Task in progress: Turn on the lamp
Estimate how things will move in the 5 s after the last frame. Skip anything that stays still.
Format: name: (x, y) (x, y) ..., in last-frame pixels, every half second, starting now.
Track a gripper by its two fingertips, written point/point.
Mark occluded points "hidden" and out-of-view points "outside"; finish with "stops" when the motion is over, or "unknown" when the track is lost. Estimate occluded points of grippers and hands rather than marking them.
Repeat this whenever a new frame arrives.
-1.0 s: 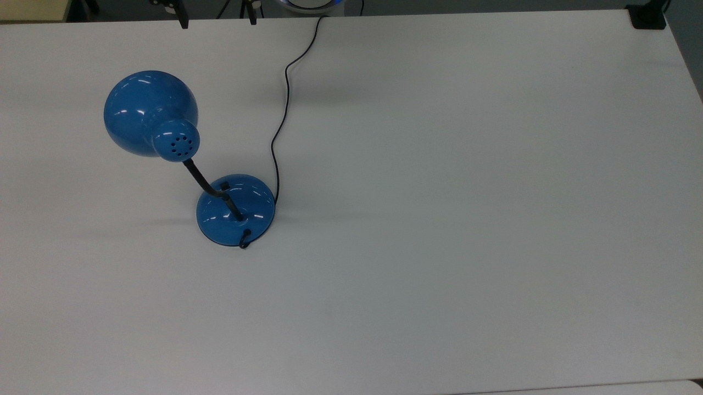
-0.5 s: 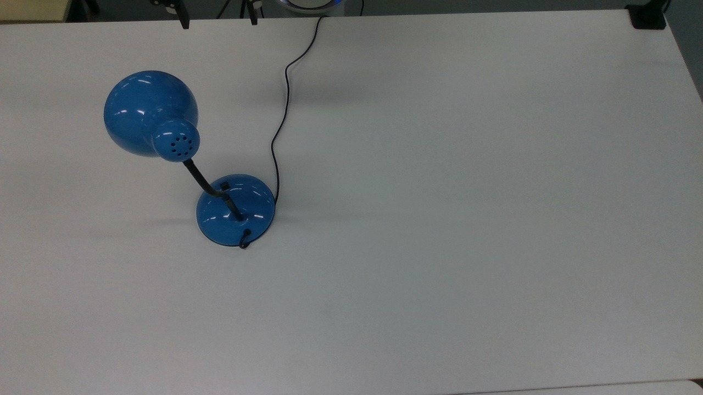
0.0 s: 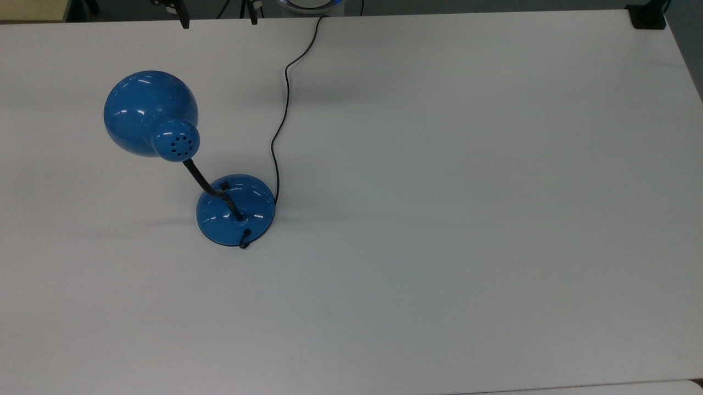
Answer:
gripper: (189, 23)/(250, 20) (180, 24)/(236, 6) (185, 64)/(222, 53) (206, 133)/(207, 133) (222, 180)/(223, 180) (229, 186)/(230, 186) (230, 188)/(230, 188) (230, 189)/(231, 189) (238, 132)/(239, 131) (197, 45)/(238, 40) (191, 19)/(251, 20)

